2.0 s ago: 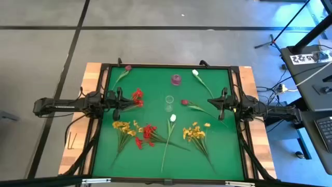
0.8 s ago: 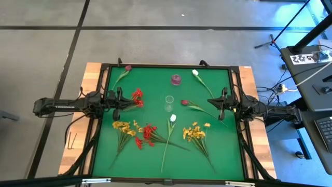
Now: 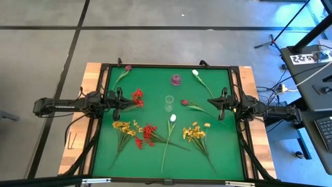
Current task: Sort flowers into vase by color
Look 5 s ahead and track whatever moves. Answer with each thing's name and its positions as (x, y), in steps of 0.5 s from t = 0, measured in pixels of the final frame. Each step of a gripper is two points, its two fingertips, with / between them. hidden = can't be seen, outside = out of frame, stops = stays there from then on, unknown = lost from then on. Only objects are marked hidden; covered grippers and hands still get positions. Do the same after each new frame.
robot's left gripper: (134, 103)/(134, 103) (134, 103)/(134, 103) (134, 103)/(134, 103) (134, 103)/(134, 103) (134, 103)/(134, 103) (134, 103)/(134, 103) (134, 101)/(134, 101) (134, 96)/(134, 96) (132, 93)/(133, 94) (129, 89)/(131, 92) (130, 90)/(133, 94)

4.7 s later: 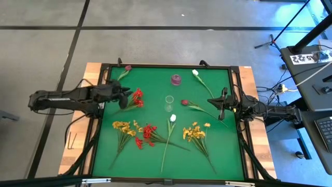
red flower bunch: (130, 102) (130, 102) (130, 102) (130, 102) (128, 97) (129, 96) (148, 68) (166, 59) (176, 54) stops
robot's left gripper: (130, 89)/(133, 92) (128, 94)/(132, 99) (126, 100)/(131, 105) (122, 106)/(126, 111) (123, 102)/(126, 105) (127, 102)/(127, 102) (147, 76)/(147, 76) (170, 63)/(171, 63) (178, 62)/(178, 62) (177, 60)/(177, 60) (176, 58)/(177, 59)

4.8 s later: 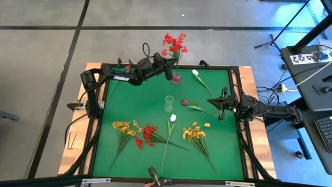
red flower bunch: (175, 52) (175, 54) (175, 56) (173, 58) (164, 59) (162, 61) (165, 64) (168, 68) stops
purple glass vase: (176, 78) (175, 78) (173, 78) (170, 78) (163, 80) (159, 83) stops
robot's left gripper: (177, 59)/(177, 59) (177, 61)/(177, 61) (177, 64)/(177, 64) (174, 63)/(174, 63) (164, 66)/(164, 67) (161, 68)/(162, 69) (160, 70)/(163, 72) (156, 70)/(160, 75) (140, 73)/(145, 78) (126, 75)/(132, 77) (116, 81)/(123, 83)

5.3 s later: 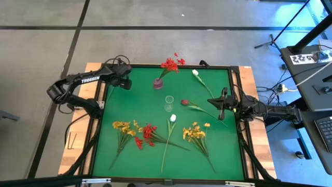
dark pink tulip: (119, 80) (119, 80) (121, 82) (123, 83) (126, 83) (141, 56) (147, 60) (153, 63) (158, 66) (161, 68) (164, 69)
robot's left gripper: (115, 83)/(121, 85) (111, 88)/(118, 91) (118, 90)/(124, 91) (121, 91)/(125, 92) (125, 90)/(125, 90) (141, 65)/(142, 65) (156, 70)/(156, 70) (158, 68)/(158, 68) (159, 70)/(159, 70) (160, 73)/(162, 75) (153, 72)/(159, 77)

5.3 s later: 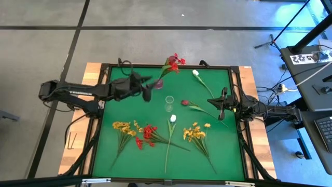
robot's left gripper: (154, 78)/(158, 84) (157, 100)/(159, 106) (157, 103)/(158, 109) (157, 97)/(159, 103) (162, 101)/(164, 107) (158, 100)/(161, 107) (158, 91)/(161, 97) (158, 88)/(162, 93) (158, 91)/(162, 97) stops
robot's right gripper: (208, 101)/(208, 101) (208, 102)/(208, 102) (209, 95)/(209, 95) (210, 92)/(210, 92) (209, 93)/(210, 92) (210, 90)/(212, 88) (207, 90)/(209, 87) (207, 87)/(209, 84) (209, 86)/(211, 85) (206, 89)/(209, 88) (206, 91)/(208, 90)

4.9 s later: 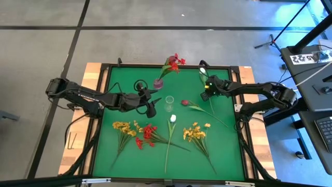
white tulip: (207, 87) (208, 87) (206, 88) (205, 81) (208, 74) (206, 73) (195, 75) (181, 78) (169, 80) (166, 83) (163, 85)
robot's right gripper: (206, 91)/(208, 90) (207, 91)/(208, 91) (207, 91)/(207, 91) (206, 84)/(206, 84) (209, 83)/(209, 83) (208, 83)/(208, 83) (195, 83)/(195, 83) (177, 83)/(177, 83) (169, 85)/(169, 85) (167, 89)/(167, 88) (166, 94)/(166, 88)

